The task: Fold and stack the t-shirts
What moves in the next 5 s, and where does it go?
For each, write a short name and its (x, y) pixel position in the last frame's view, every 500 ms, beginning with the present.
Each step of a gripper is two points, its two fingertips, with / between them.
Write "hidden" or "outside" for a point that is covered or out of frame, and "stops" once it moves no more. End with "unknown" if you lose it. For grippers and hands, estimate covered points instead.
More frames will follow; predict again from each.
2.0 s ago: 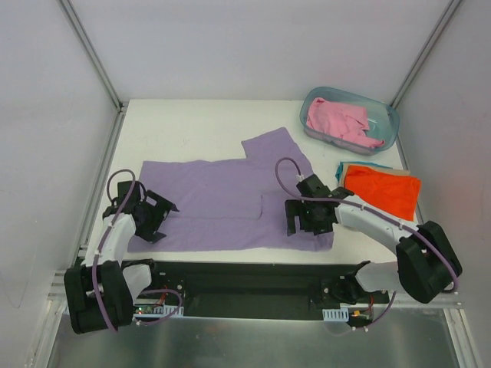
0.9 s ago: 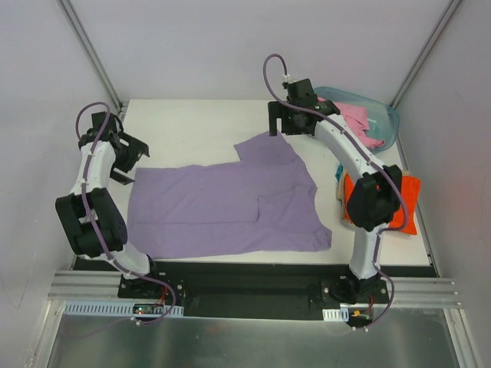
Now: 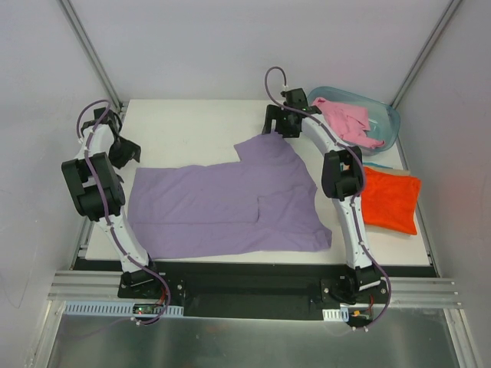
purple t-shirt: (231, 203) (231, 203) (231, 203) (231, 203) (231, 203) (231, 203) (231, 208) (231, 213) (230, 219) (230, 222) (230, 223)
robot's left gripper: (121, 181)/(137, 162) (119, 180)/(134, 160) (121, 170)/(133, 155) (135, 170)/(141, 164) (139, 172)/(140, 171) (138, 169)/(139, 169) (140, 185)/(141, 185) (136, 200)/(137, 200) (132, 203)/(133, 202) (128, 212)/(129, 211) (130, 233)/(133, 226)
robot's right gripper: (264, 134)/(283, 136) (267, 136)/(276, 137) (275, 136)/(275, 136) (275, 138)/(275, 138) (275, 138)/(275, 138) (273, 134)/(273, 134) (270, 155)/(270, 155) (287, 171)/(287, 171) (298, 180)/(298, 180) (305, 192)/(305, 192) (314, 209)/(318, 208)

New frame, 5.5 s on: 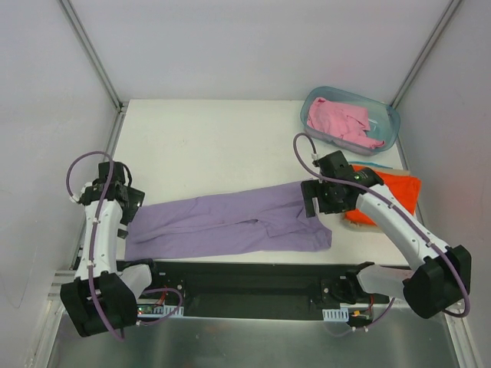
purple t-shirt: (229, 223) (229, 223) (229, 223) (229, 223) (232, 213) (234, 204) (237, 196) (245, 194) (247, 194) (251, 190) (251, 180)
robot's left gripper: (125, 233)/(138, 207) (157, 225)/(174, 203) (157, 233)/(175, 213) (161, 226)/(179, 205) (180, 231)/(201, 215) (193, 233)/(216, 220) (246, 224)/(270, 216) (250, 229)/(274, 225) (207, 231)/(231, 224) (218, 236)/(241, 228) (241, 243)/(264, 239)
robot's right gripper: (308, 215)/(335, 211) (275, 212)/(298, 206) (299, 223)/(324, 221) (282, 220)/(307, 217) (269, 212)/(292, 214) (256, 173)/(277, 177) (245, 144)/(262, 150) (250, 135)/(268, 139) (251, 197)/(273, 197) (251, 185)/(273, 187) (252, 155)/(272, 159)

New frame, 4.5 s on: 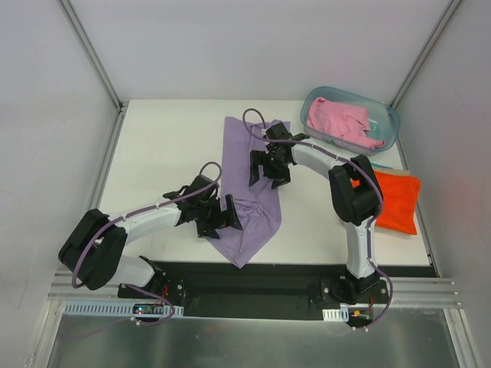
purple t-shirt: (251, 189) (251, 180) stops
robot's left gripper: (218, 236)/(241, 228) (241, 243)/(264, 239) (236, 247)/(260, 245) (220, 247)/(244, 246) (226, 241)/(248, 241) (230, 245)/(245, 247) (227, 247)/(236, 248) (231, 248)/(232, 248) (225, 245)/(226, 245) (220, 250)/(224, 250) (222, 253)/(231, 254)
robot's right gripper: (251, 185)/(273, 187) (252, 155)/(272, 159) (261, 150)/(282, 153) (280, 212)/(302, 216) (281, 247)/(292, 249) (277, 251)/(283, 252) stops

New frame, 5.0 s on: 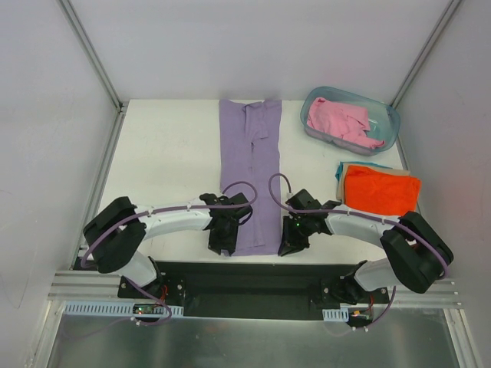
purple t-shirt: (251, 177) (251, 177) (249, 180) (250, 192) (252, 178) (252, 168) stops
robot's left gripper: (222, 253)/(230, 254) (222, 255)/(223, 255) (216, 257)/(217, 257) (216, 260)/(216, 260) (224, 223)/(224, 222) (220, 179)/(221, 179) (228, 162)/(228, 162) (229, 161)/(230, 161) (213, 167)/(236, 161) (219, 191)/(242, 185) (226, 203)/(247, 195)
robot's right gripper: (279, 254)/(281, 254) (280, 254)/(281, 254) (280, 255)/(280, 255) (279, 273)/(279, 273) (278, 235)/(278, 235) (280, 187)/(280, 187) (283, 172)/(283, 172) (282, 168)/(282, 168) (273, 167)/(293, 171) (263, 187)/(282, 190) (259, 205)/(277, 209)

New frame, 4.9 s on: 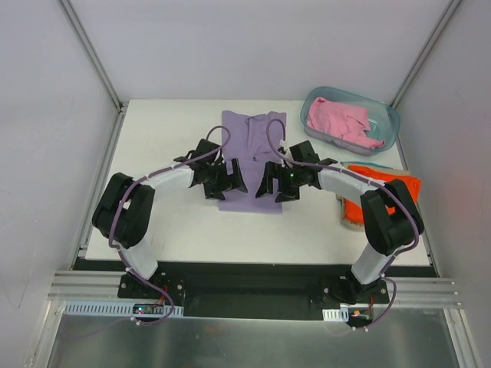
purple t-shirt: (252, 163) (249, 177) (246, 189) (245, 190) (245, 190) (245, 190) (249, 196) (252, 193) (253, 186) (255, 183) (255, 180)
robot's left gripper: (226, 197)/(248, 190) (223, 215)/(243, 207) (212, 234)/(233, 226) (202, 248)/(218, 241) (209, 244)/(212, 243) (212, 243)/(212, 243) (211, 246)/(212, 246) (213, 216)/(213, 215) (217, 182)/(217, 182) (226, 153)/(226, 152) (232, 147)/(232, 147)
robot's right gripper: (257, 196)/(275, 200) (258, 215)/(275, 219) (268, 230)/(289, 227) (274, 243)/(296, 243) (265, 246)/(278, 247) (263, 246)/(268, 246) (267, 254)/(267, 254) (269, 241)/(269, 241) (281, 202)/(281, 202) (286, 179)/(286, 179) (285, 167)/(286, 167)

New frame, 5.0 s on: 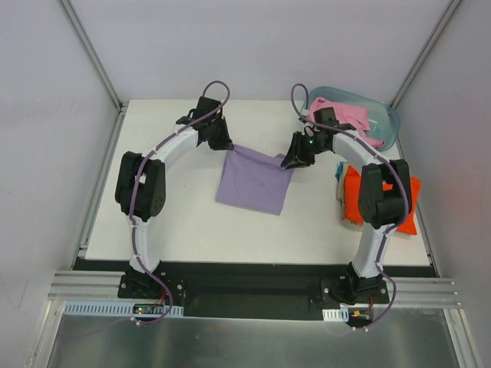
purple t-shirt: (255, 180) (254, 179) (254, 179) (255, 197) (253, 211) (252, 213) (252, 213) (248, 218) (280, 213) (321, 202) (347, 190)
robot's left gripper: (232, 146)/(233, 146) (221, 151)/(243, 145) (231, 159)/(251, 151) (233, 187)/(252, 177) (223, 197)/(246, 192) (187, 208)/(211, 199) (185, 214)/(210, 204) stops
robot's right gripper: (283, 165)/(287, 167) (276, 167)/(293, 174) (249, 169)/(265, 175) (253, 191)/(268, 196) (273, 198)/(296, 191) (278, 204)/(301, 196) (269, 204)/(288, 199) (265, 208)/(271, 206) (288, 204)/(288, 204) (336, 188)/(337, 188) (362, 173)/(362, 172)

